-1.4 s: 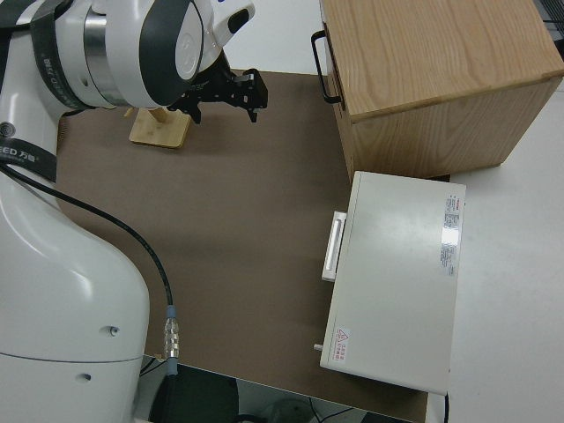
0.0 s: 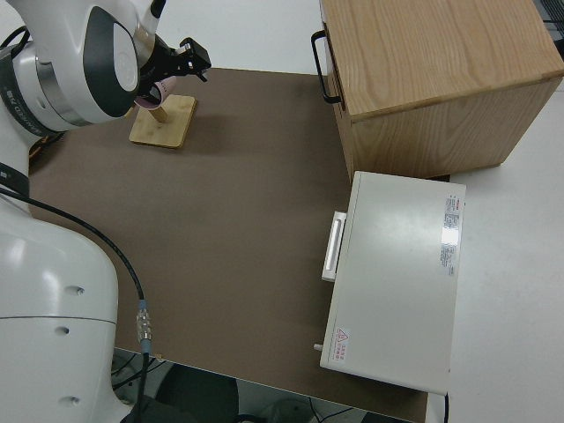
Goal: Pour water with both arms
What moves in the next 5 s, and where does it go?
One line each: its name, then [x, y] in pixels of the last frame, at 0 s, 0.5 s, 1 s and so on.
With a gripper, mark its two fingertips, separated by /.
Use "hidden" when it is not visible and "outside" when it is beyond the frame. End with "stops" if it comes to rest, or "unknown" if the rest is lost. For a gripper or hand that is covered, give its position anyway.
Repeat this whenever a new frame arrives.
robot's right gripper: [197, 71]/[157, 93] [172, 59]/[143, 91] [160, 62]/[138, 95] [158, 72]/[140, 105] [158, 70]/[141, 103] [161, 69]/[144, 100] [166, 68]/[152, 96] [165, 73]/[156, 90] [166, 75]/[159, 88] [165, 78]/[162, 85] [164, 76]/[162, 79]

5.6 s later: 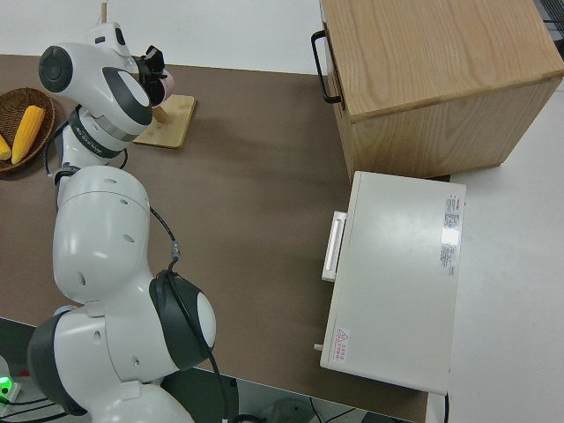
pink mug: [152, 86] [153, 86] [154, 86] [158, 85] [160, 84] [161, 85] [161, 85] [165, 84] [172, 81] [183, 78] [188, 84]
robot's right gripper: [164, 75]/[162, 78] [164, 75]/[163, 78] [166, 74]/[164, 77] [169, 71]/[167, 74] [168, 70]/[167, 72] [168, 71]/[167, 73] [171, 71]/[170, 73] [173, 73]/[171, 75] [184, 68]/[182, 70] [197, 62]/[196, 64] [219, 74]/[218, 76]

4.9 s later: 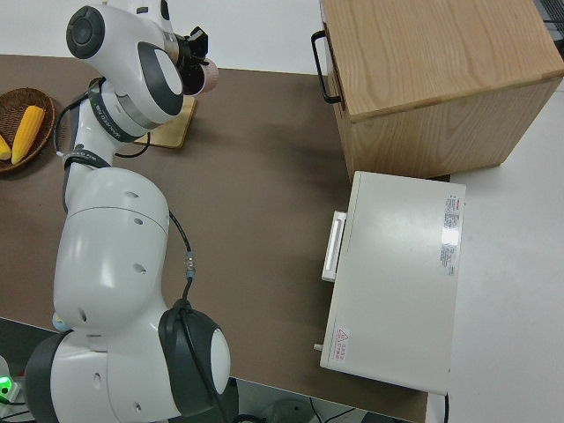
pink mug: [195, 77] [169, 103] [143, 130] [119, 148] [97, 150] [76, 152] [60, 154] [55, 156] [53, 163] [56, 173] [62, 175]
robot's right gripper: [215, 66]/[213, 68] [221, 102]/[219, 103] [187, 130]/[185, 131] [131, 152]/[128, 151] [86, 164]/[84, 164] [75, 166]/[73, 165] [83, 166]/[81, 166] [74, 164]/[73, 163] [66, 175]/[64, 175] [71, 184]/[69, 183] [81, 184]/[67, 181]

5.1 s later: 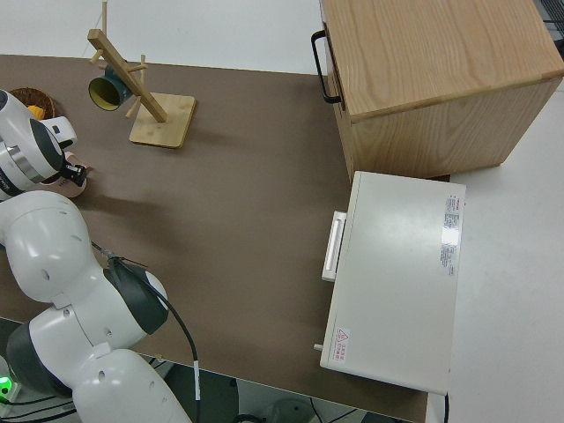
robot's left gripper: outside outside outside outside outside outside outside [11, 207]/outside [26, 204]/[10, 198] [33, 203]/[17, 198] [32, 206]/[16, 200]
robot's right gripper: [84, 184]/[64, 180] [89, 180]/[58, 174] [80, 165]/[47, 159] [107, 129]/[70, 133] [165, 114]/[128, 128] [205, 114]/[166, 128] [246, 128]/[202, 134] [266, 156]/[219, 157] [261, 146]/[211, 148] [254, 142]/[204, 145] [254, 142]/[204, 144]

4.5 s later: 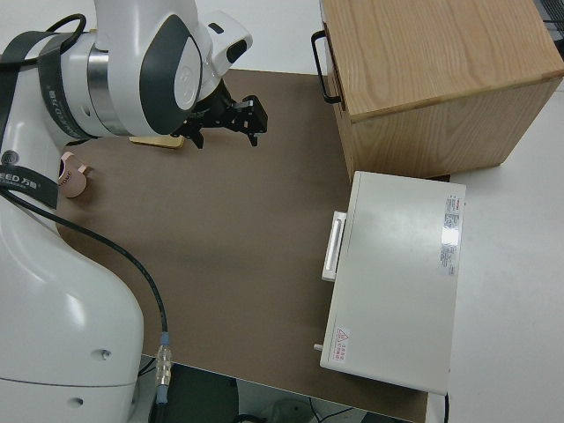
robot's left gripper: [33, 203]/[17, 198] [32, 206]/[16, 201] [31, 207]/[15, 202] [30, 207]/[14, 201] [29, 208]/[13, 202] [27, 208]/[11, 202] [27, 208]/[11, 203] [27, 209]/[10, 204] [24, 208]/[8, 203] [20, 207]/[4, 201] [13, 201]/outside

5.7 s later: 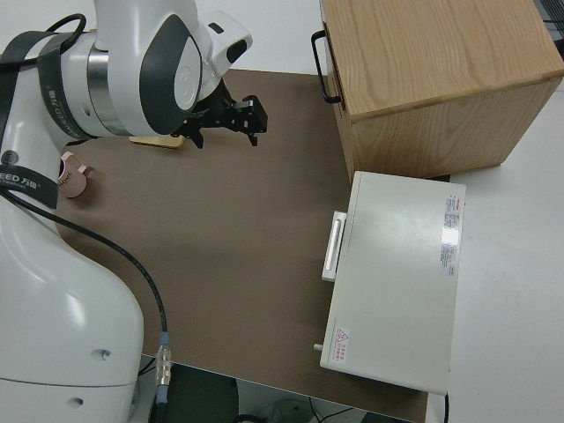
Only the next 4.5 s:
robot's left gripper: [17, 201]/[0, 197] [5, 191]/outside outside outside outside outside outside outside outside outside

